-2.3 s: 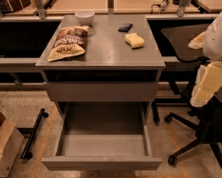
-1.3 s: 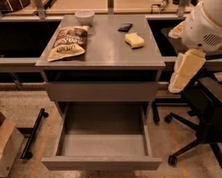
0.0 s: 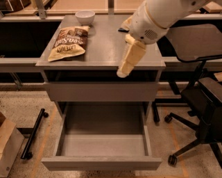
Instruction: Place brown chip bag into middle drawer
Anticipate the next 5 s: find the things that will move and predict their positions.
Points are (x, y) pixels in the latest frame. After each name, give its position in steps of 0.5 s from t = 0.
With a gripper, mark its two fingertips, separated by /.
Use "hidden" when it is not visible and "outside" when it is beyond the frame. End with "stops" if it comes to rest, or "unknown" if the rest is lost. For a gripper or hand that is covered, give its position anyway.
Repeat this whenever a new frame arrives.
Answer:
robot gripper: (121, 75)/(122, 26) (95, 63)/(99, 20) (87, 60)/(93, 18) (81, 61)/(89, 24) (76, 61)/(83, 32) (72, 58)/(80, 32) (70, 56)/(78, 33) (69, 53)/(75, 38) (67, 51)/(71, 43) (68, 47)/(70, 45) (70, 45)/(71, 43)

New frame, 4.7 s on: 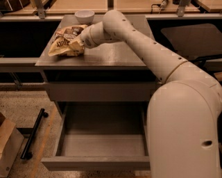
brown chip bag: (69, 41) (69, 45) (67, 54) (67, 65) (69, 70) (72, 79) (77, 92) (88, 123) (87, 121) (89, 125) (92, 131)
robot gripper: (69, 45)/(70, 43) (71, 45)/(72, 43) (69, 52)/(70, 50) (70, 65)/(71, 63) (71, 74)/(72, 72) (74, 87)/(75, 85) (81, 106)/(82, 104) (86, 114)/(86, 112) (86, 115)/(87, 113) (88, 117)/(88, 116) (91, 124)/(91, 123)

